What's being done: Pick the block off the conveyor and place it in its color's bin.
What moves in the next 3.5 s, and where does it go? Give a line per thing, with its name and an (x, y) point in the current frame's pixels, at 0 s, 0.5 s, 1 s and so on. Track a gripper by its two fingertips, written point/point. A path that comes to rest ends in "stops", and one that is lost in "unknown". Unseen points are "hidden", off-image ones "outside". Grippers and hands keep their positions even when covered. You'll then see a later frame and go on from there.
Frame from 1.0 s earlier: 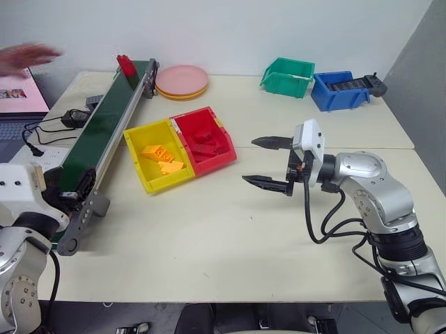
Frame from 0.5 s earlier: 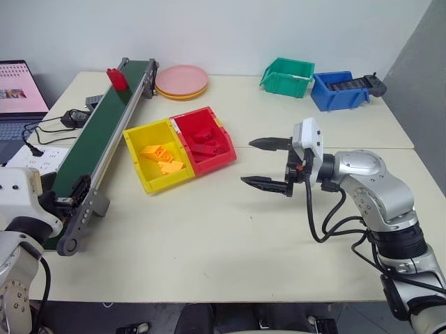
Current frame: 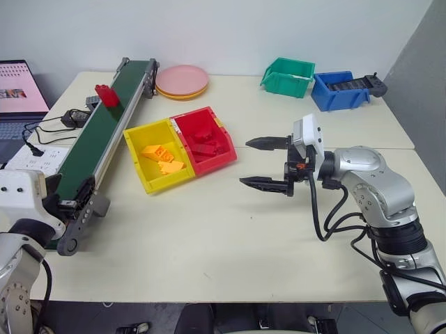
red toy block: (107, 96) (95, 115) (80, 141) (62, 170) (54, 183) (66, 167) (184, 124) (206, 145)
left gripper: (61, 174)/(93, 176) (57, 180)/(88, 183) (51, 185)/(80, 186) (45, 195)/(73, 194) (50, 187)/(72, 187) (66, 164)/(87, 162) (187, 120)/(200, 126) (197, 117)/(211, 125)
right gripper: (245, 144)/(239, 180) (239, 149)/(237, 188) (237, 153)/(235, 192) (236, 155)/(235, 196) (237, 155)/(236, 195) (239, 154)/(238, 195) (265, 145)/(255, 182) (271, 152)/(259, 189)

